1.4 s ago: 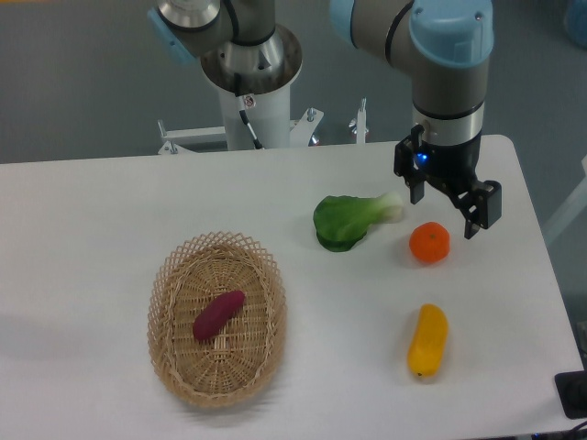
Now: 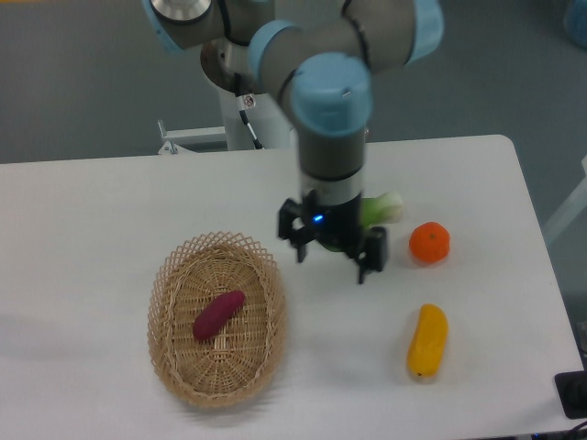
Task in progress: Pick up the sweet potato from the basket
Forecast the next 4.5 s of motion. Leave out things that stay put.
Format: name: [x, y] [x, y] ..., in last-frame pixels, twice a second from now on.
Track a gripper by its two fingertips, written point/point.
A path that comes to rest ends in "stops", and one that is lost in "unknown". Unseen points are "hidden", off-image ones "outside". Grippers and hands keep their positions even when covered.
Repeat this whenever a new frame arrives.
purple sweet potato: [218, 315] [218, 315] [218, 315] [218, 315] [218, 315] [219, 316] [240, 326] [320, 294] [400, 261] [462, 236]
gripper: [368, 274]/[311, 255] [277, 299]/[228, 279] [244, 310]/[202, 286] [235, 321]/[195, 296] [233, 326]/[196, 303] [221, 322]/[210, 314] [240, 331]/[228, 323] [343, 313]/[329, 305] [442, 256]/[428, 248] [470, 240]/[455, 231]

